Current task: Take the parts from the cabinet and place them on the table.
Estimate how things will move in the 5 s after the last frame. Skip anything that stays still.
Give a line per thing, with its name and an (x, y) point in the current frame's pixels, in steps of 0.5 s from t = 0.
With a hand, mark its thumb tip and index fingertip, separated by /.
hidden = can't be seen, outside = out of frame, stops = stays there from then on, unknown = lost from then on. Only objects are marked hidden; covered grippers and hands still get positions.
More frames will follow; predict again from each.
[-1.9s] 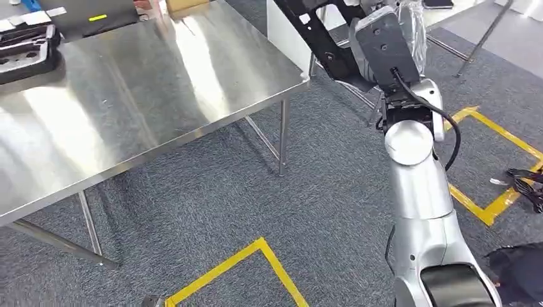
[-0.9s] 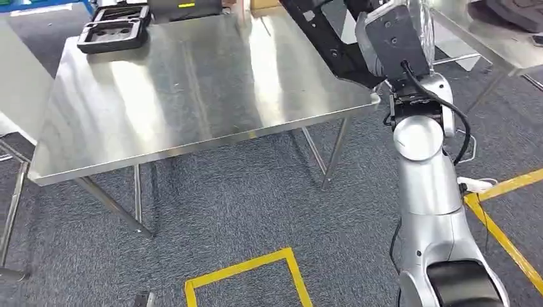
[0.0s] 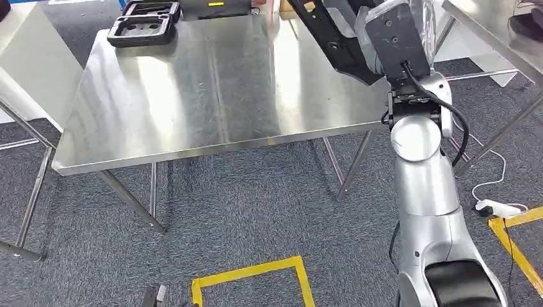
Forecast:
long black plastic panel: (322, 6) (322, 6) (324, 6) (324, 6) (323, 6) (327, 10) (325, 14) (322, 17) (320, 20) (294, 31) (280, 61)
right robot hand: (361, 12)/(377, 1) (361, 12)/(376, 1) (363, 14)/(378, 1) (363, 15)/(378, 1) (361, 17)/(376, 2) (370, 22)/(384, 5) (367, 27)/(381, 9) (364, 32)/(378, 13) (361, 36)/(374, 17) (341, 56)/(354, 39) (319, 86)/(330, 69)

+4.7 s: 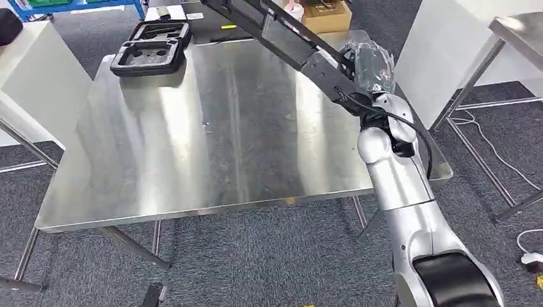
long black plastic panel: (283, 36) (278, 78) (273, 120) (280, 130) (281, 134) (280, 135) (280, 139) (287, 141) (275, 132) (289, 118) (288, 102)
right robot hand: (333, 64)/(345, 48) (310, 100)/(320, 83) (287, 136)/(295, 117) (283, 146)/(289, 125) (270, 154)/(284, 122) (286, 141)/(307, 100) (365, 124)/(377, 100) (366, 169)/(382, 153) (363, 176)/(376, 158) (378, 191)/(388, 172) (382, 194)/(391, 176)
left robot hand: (164, 288)/(155, 284) (149, 295)/(140, 295) (135, 302)/(125, 306) outside outside outside outside outside outside outside outside

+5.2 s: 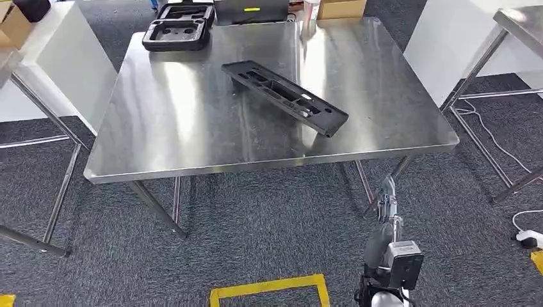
long black plastic panel: (284, 96) (285, 84) (285, 72) (284, 58) (285, 45) (293, 32) (283, 23) (286, 17) (283, 14) (237, 15) (188, 20)
right robot hand: (381, 192)/(389, 175) (359, 239)/(354, 219) (346, 268)/(333, 246) outside outside outside outside outside outside outside outside

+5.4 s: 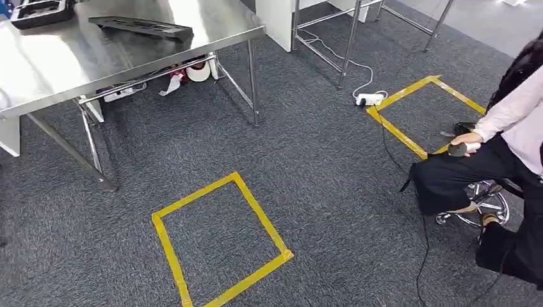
long black plastic panel: (142, 28) (86, 35) (32, 62) (0, 78) hidden hidden hidden hidden hidden hidden hidden
human hand on the left: (451, 143)/(462, 155) (405, 125)/(417, 134) (357, 109)/(370, 117) (315, 96)/(328, 101) (278, 89)/(291, 93) (240, 88)/(252, 92) (197, 92)/(210, 93) (153, 102)/(167, 100) (113, 116)/(127, 113) (67, 138)/(83, 133) (18, 165)/(36, 158)
human hand on the right: outside (524, 198)/(505, 187) (469, 162)/(452, 154) (420, 131)/(405, 125) (379, 111)/(365, 107) (339, 99)/(326, 96) (297, 90)/(283, 88) (256, 87)/(243, 87) (217, 88)/(204, 90) (178, 97)/(163, 99) (137, 106)/(120, 111)

